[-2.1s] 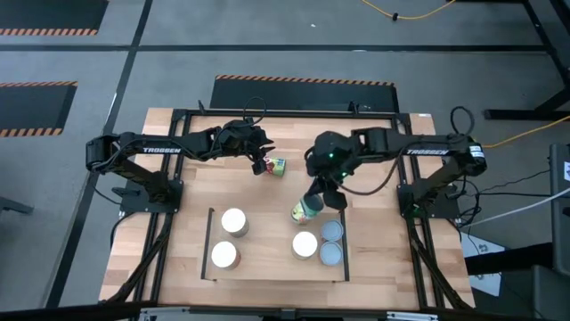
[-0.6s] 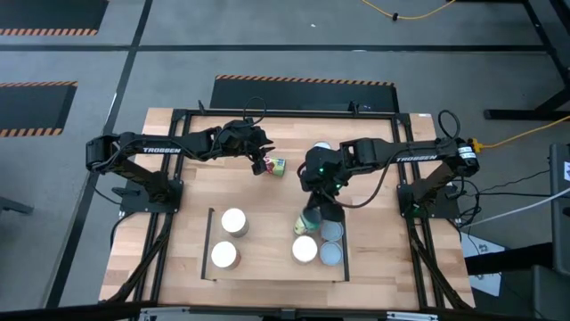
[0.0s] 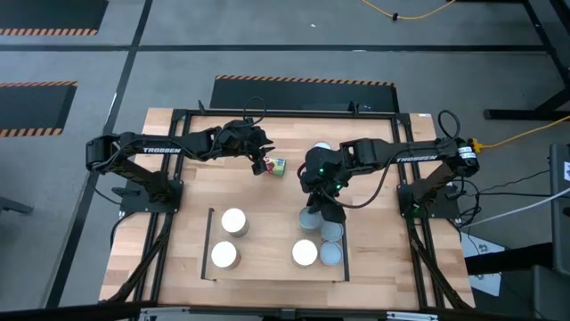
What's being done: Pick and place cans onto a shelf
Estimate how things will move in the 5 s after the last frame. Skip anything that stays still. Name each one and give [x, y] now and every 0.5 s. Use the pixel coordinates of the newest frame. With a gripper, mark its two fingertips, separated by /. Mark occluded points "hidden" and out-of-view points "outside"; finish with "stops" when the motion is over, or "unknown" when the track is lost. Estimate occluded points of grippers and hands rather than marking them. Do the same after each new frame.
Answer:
blue-labelled can: [321, 154] [321, 154] [321, 154] [321, 154] [321, 154] [321, 154] [319, 155] [315, 157] [311, 159] stops
robot's left gripper: [274, 143]/[275, 147] [274, 143]/[275, 147] [276, 140]/[277, 145] [288, 122]/[290, 126] [315, 118]/[317, 123] [318, 122]/[320, 126] [314, 124]/[316, 127] [305, 127]/[307, 131] [305, 134]/[307, 138] [306, 142]/[308, 146] [301, 149]/[304, 152]
robot's right gripper: [310, 214]/[308, 208] [306, 213]/[304, 207] [320, 205]/[317, 199] [344, 186]/[343, 179] [346, 159]/[348, 154] [341, 148]/[344, 143] [333, 150]/[335, 145] [321, 155]/[323, 151] [317, 158]/[319, 154] stops

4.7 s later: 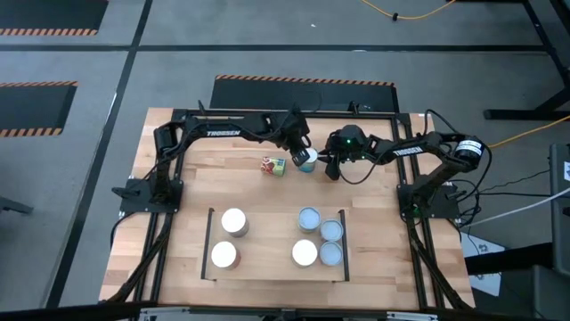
blue-labelled can: [307, 160] [307, 160] [304, 164] [303, 165] [303, 161] [305, 152] [293, 152] [274, 185] [269, 217] [271, 242] [273, 252]
robot's left gripper: [303, 145]/[305, 149] [301, 150]/[303, 154] [297, 153]/[298, 155] [297, 153]/[297, 153] [301, 150]/[301, 150] [304, 140]/[304, 140] [294, 133]/[294, 133] [270, 163]/[270, 163] [264, 203]/[264, 203] [270, 229]/[270, 229] [271, 238]/[271, 238]
robot's right gripper: [317, 158]/[318, 154] [317, 158]/[318, 153] [316, 157]/[317, 152] [316, 156]/[317, 152] [320, 154]/[321, 149] [329, 147]/[331, 142] stops

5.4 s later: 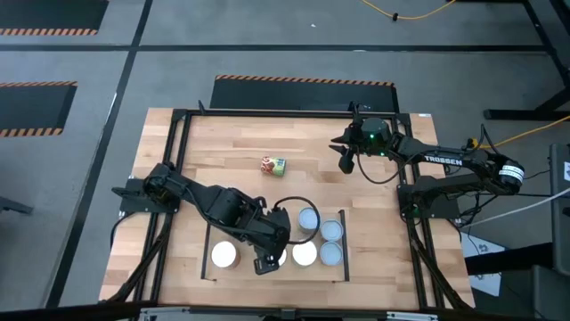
robot's left gripper: [274, 241]/[274, 241] [272, 238]/[273, 242] [276, 222]/[277, 228] [268, 157]/[268, 163] [270, 139]/[270, 143] [259, 139]/[260, 142] [258, 150]/[259, 153] [258, 155]/[259, 158] stops
robot's right gripper: [329, 146]/[331, 141] [329, 146]/[331, 141] [329, 146]/[331, 141] [329, 146]/[331, 141] [329, 146]/[331, 141] [325, 143]/[327, 138] [315, 151]/[317, 146] [306, 153]/[307, 148] [301, 148]/[302, 143] [294, 154]/[295, 148] [288, 160]/[288, 155]

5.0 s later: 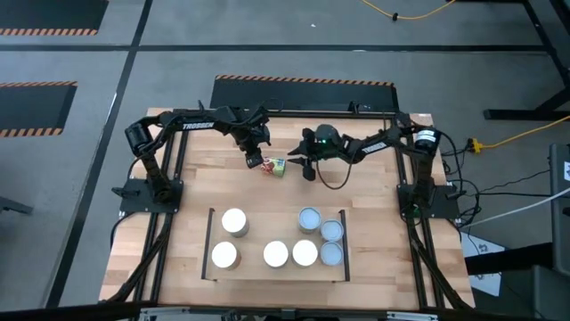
red and green can: [273, 166] [272, 168] [270, 170] [270, 170] [269, 172] [269, 173] [269, 160] [272, 153] [275, 162] [275, 185] [281, 207]
robot's left gripper: [258, 156]/[259, 159] [259, 155]/[260, 159] [262, 155]/[263, 158] [261, 153]/[262, 156] [261, 153]/[262, 156] [258, 149]/[259, 153] [249, 137]/[250, 140] [244, 135]/[245, 139] [241, 132]/[243, 136] [245, 140]/[247, 144] [249, 146]/[250, 151]
robot's right gripper: [288, 160]/[288, 155] [282, 162]/[282, 156] [281, 166]/[280, 160] [281, 166]/[280, 160] [280, 165]/[280, 164] [280, 166]/[280, 165] [281, 153]/[281, 153] [285, 144]/[285, 144] [289, 150]/[289, 150] [289, 175]/[289, 175] [294, 195]/[294, 195]

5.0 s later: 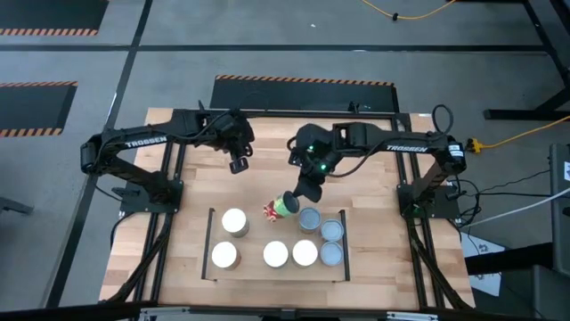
robot's left gripper: [249, 146]/[250, 151] [254, 153]/[254, 157] [256, 161]/[256, 166] [261, 177]/[260, 182] [268, 190]/[267, 195] [268, 182]/[268, 188] [270, 188]/[269, 193] stops
robot's right gripper: [294, 195]/[294, 195] [293, 199]/[293, 199] [292, 201]/[292, 201] [292, 202]/[292, 201] [292, 202]/[292, 201] [292, 202]/[292, 201] [292, 203]/[292, 202] [291, 203]/[291, 201] [289, 200]/[289, 199] [298, 186]/[299, 183] [292, 200]/[292, 198]

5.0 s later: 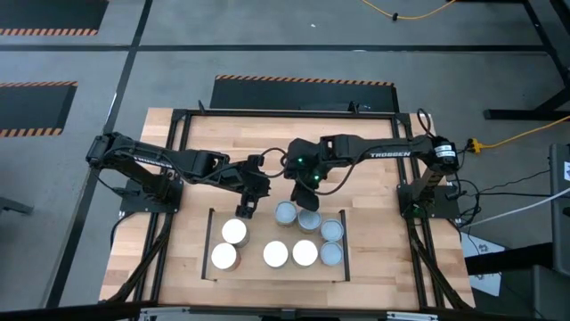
robot's left gripper: [271, 189]/[270, 195] [271, 189]/[270, 195] [269, 185]/[268, 190] [238, 166]/[238, 172] [220, 175]/[219, 180] [214, 178]/[213, 184] [220, 183]/[219, 188] [224, 185]/[223, 190] stops
robot's right gripper: [292, 200]/[292, 198] [288, 211]/[287, 209] [282, 206]/[281, 204] [297, 188]/[296, 185] [312, 184]/[310, 181] [312, 184]/[310, 181] [312, 184]/[311, 181] [331, 178]/[330, 174] [343, 178]/[341, 175] [343, 193]/[341, 189] [356, 196]/[354, 193]

